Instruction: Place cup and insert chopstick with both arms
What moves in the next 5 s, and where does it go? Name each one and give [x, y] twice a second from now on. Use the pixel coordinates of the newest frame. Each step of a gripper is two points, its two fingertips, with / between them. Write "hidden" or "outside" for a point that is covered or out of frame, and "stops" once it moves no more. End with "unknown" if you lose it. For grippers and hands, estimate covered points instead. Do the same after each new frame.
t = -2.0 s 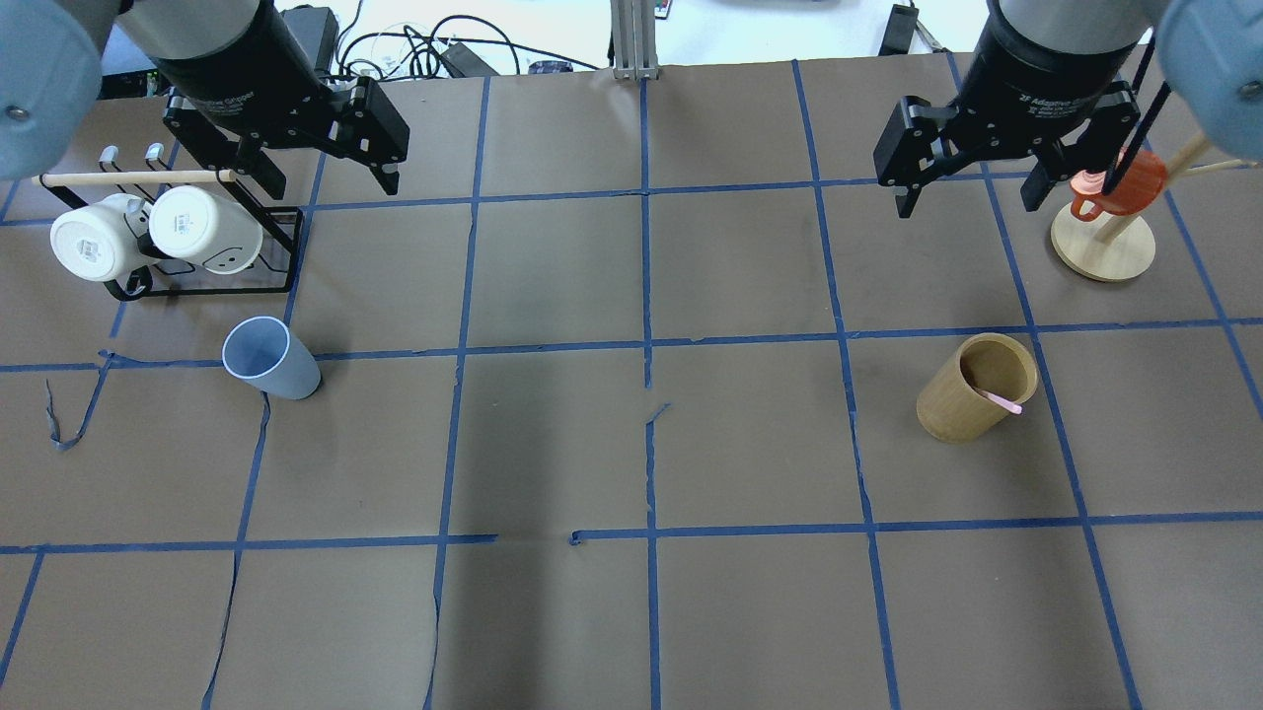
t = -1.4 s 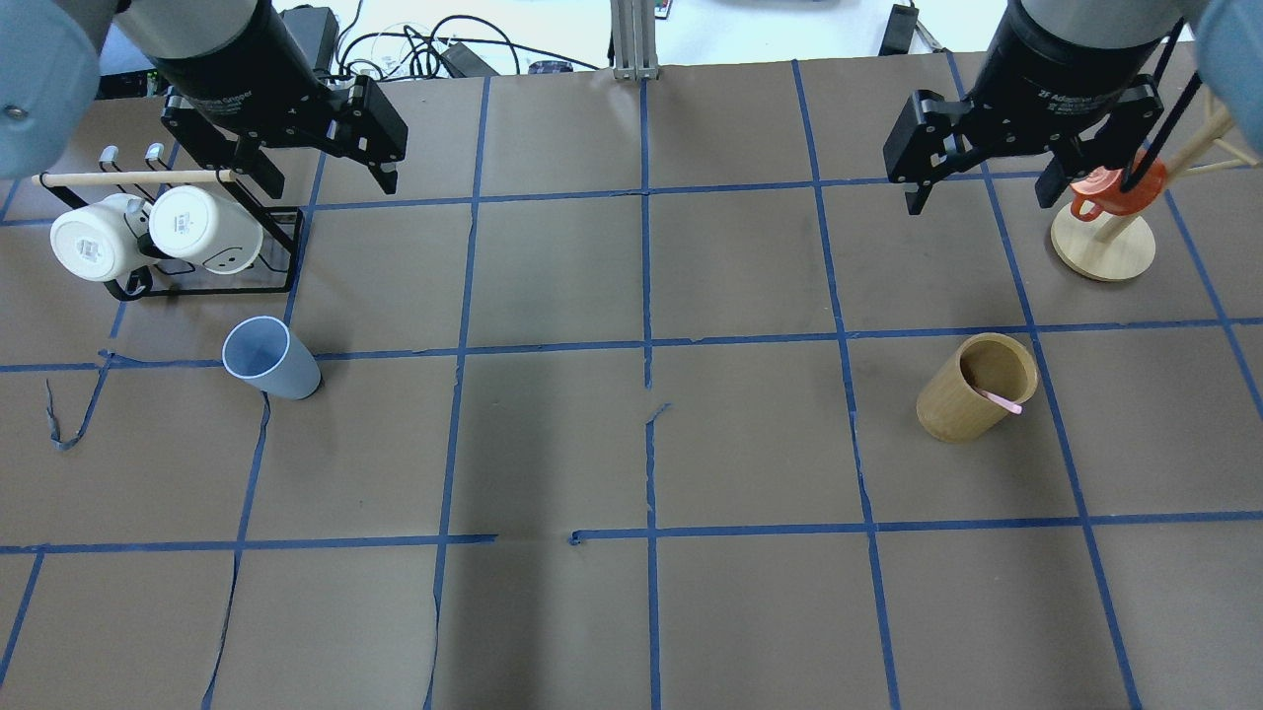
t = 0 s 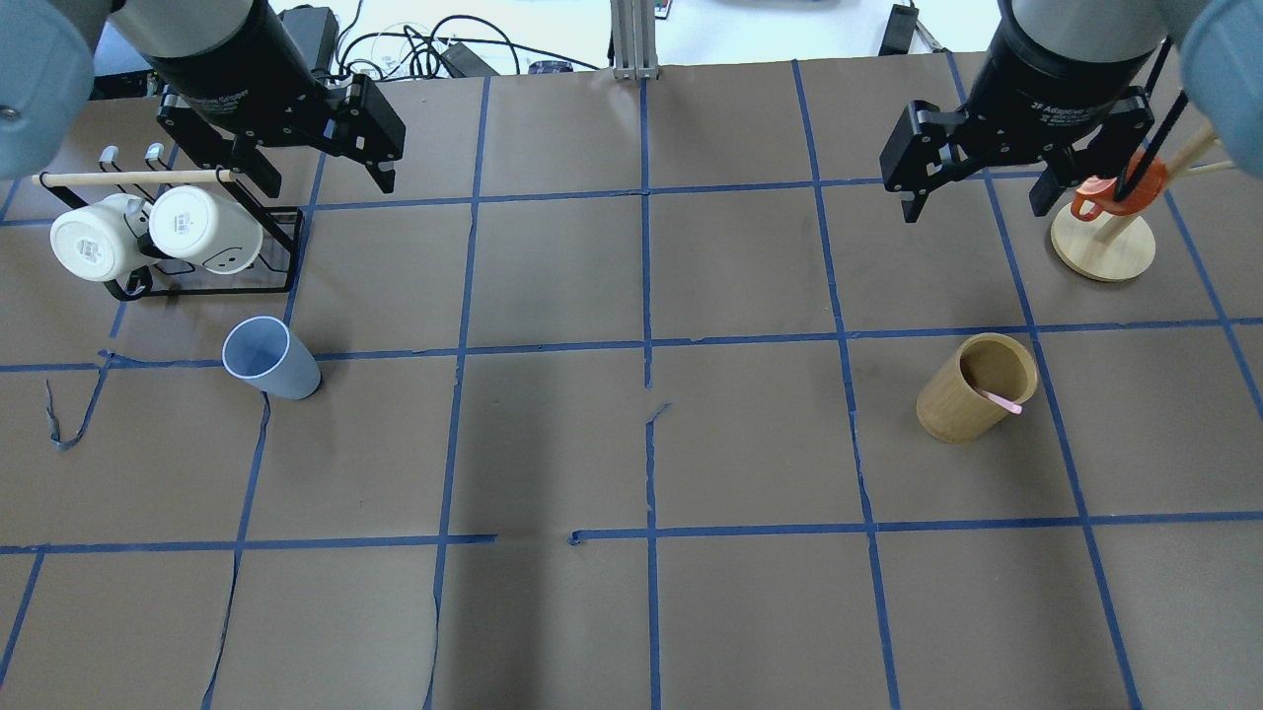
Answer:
light blue cup: [272, 359] [272, 359] [272, 359] [272, 359] [272, 359] [272, 359] [272, 359] [272, 359] [272, 359] [272, 358] [297, 334]
robot's left gripper: [282, 190]/[386, 184] [282, 190]/[386, 184] [282, 190]/[387, 185] [283, 191]/[387, 185] [284, 197]/[387, 192] [276, 228]/[372, 228] [265, 302]/[342, 309] [245, 348]/[317, 350] [263, 356]/[315, 357] [292, 355]/[295, 355] [306, 333]/[309, 333]
robot's right gripper: [913, 212]/[1030, 207] [917, 213]/[1035, 207] [919, 214]/[1037, 209] [988, 201]/[1099, 212] [1002, 245]/[1106, 273] [988, 323]/[1083, 355] [959, 374]/[1038, 408] [954, 386]/[1028, 420] [956, 390]/[1024, 422] [961, 397]/[1017, 423] [966, 406]/[1010, 428]

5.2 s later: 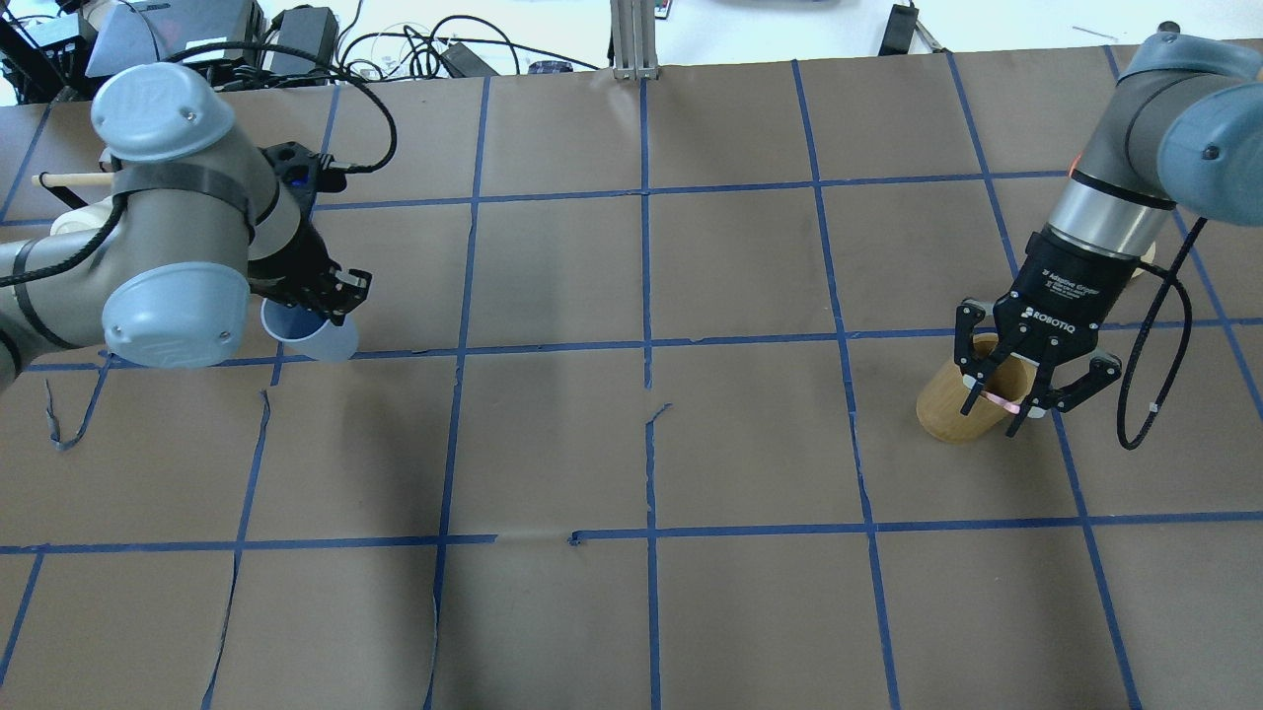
light blue cup: [310, 321] [451, 314] [540, 308] [628, 309] [650, 311] stops
pink chopstick: [985, 394] [981, 400] [981, 404] [984, 390] [986, 366] [958, 306] [922, 237] [862, 190] [717, 153] [672, 184] [669, 206]
robot's left gripper: [336, 317]/[340, 317] [478, 301]/[482, 300] [602, 282]/[605, 281] [658, 294]/[662, 293] [668, 298]/[674, 296] [626, 272]/[688, 252] [517, 218]/[599, 210] [403, 207]/[492, 203] [348, 215]/[442, 208] [327, 222]/[424, 216] [314, 220]/[411, 212]
robot's right gripper: [968, 410]/[1009, 430] [979, 420]/[997, 429] [979, 418]/[987, 422] [977, 388]/[986, 393] [989, 365]/[998, 371] [965, 310]/[974, 317] [917, 239]/[925, 247] [807, 147]/[812, 157] [693, 111]/[695, 120] [655, 151]/[657, 159] [656, 162]/[657, 169]

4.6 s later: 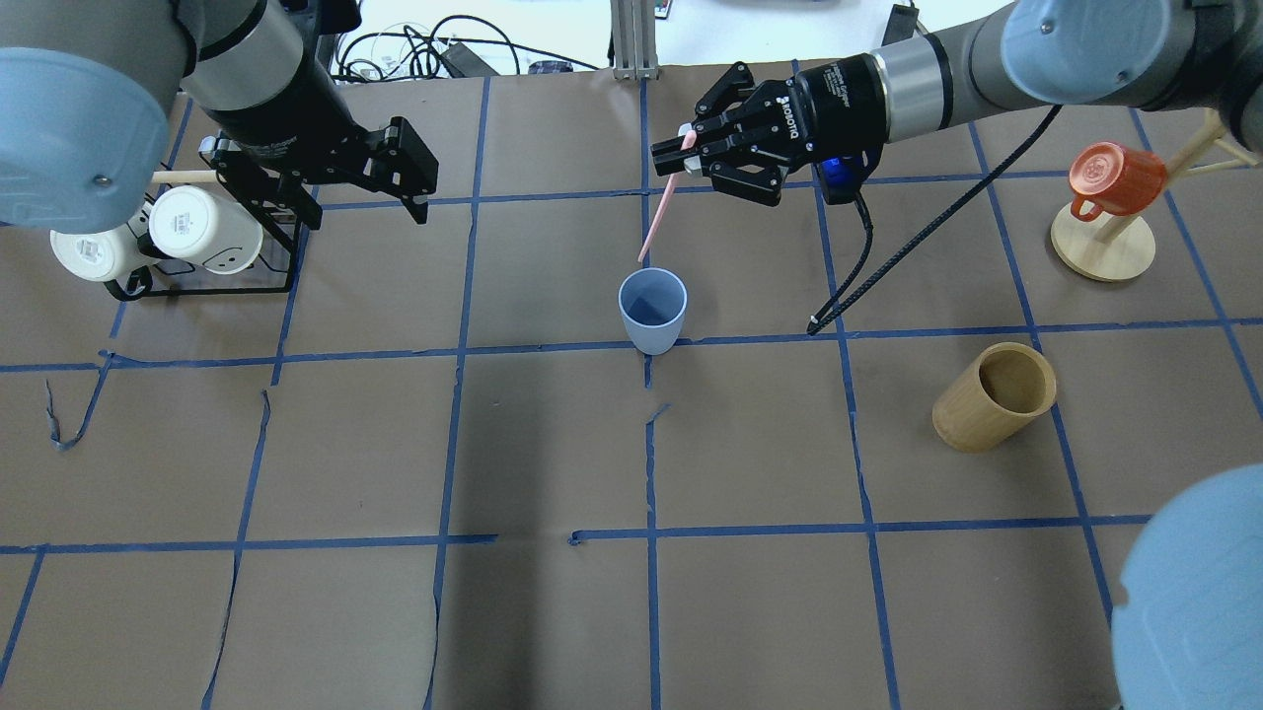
pink chopstick: [665, 195] [670, 209] [673, 224] [686, 267] [689, 277] stops
robot's right gripper: [653, 157]/[655, 165] [657, 171]/[658, 179] [657, 186]/[659, 194] [657, 167]/[665, 209] [686, 146]/[710, 221] [767, 141]/[807, 221] [828, 152]/[899, 218] [878, 176]/[973, 208] [888, 196]/[989, 207] [850, 205]/[952, 209] [855, 200]/[958, 204]

